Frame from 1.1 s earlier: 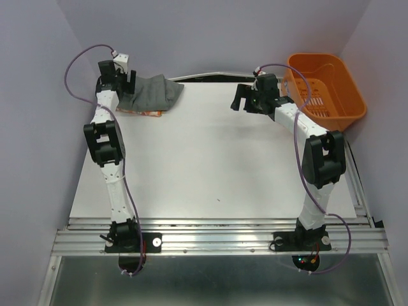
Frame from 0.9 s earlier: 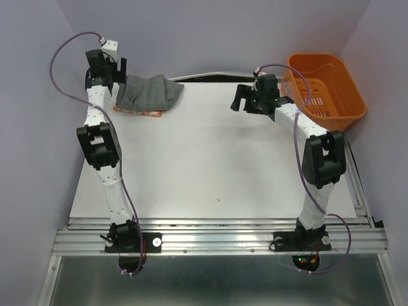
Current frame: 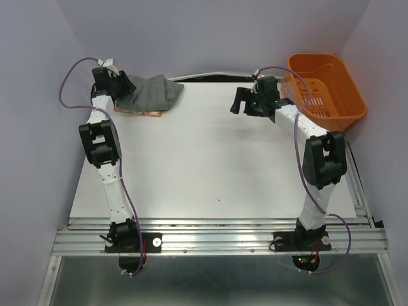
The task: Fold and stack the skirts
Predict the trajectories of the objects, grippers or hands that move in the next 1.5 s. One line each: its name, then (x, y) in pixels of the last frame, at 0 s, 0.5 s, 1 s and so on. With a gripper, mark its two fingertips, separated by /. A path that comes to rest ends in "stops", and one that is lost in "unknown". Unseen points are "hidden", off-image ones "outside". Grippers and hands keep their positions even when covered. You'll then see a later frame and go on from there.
robot's left gripper: (127, 90)/(134, 87) (116, 88)/(125, 84) (91, 65)/(113, 63) (110, 110)/(132, 114)
robot's right gripper: (231, 110)/(249, 112) (231, 114)/(249, 116) (251, 105)/(271, 104) (268, 145)/(288, 143)

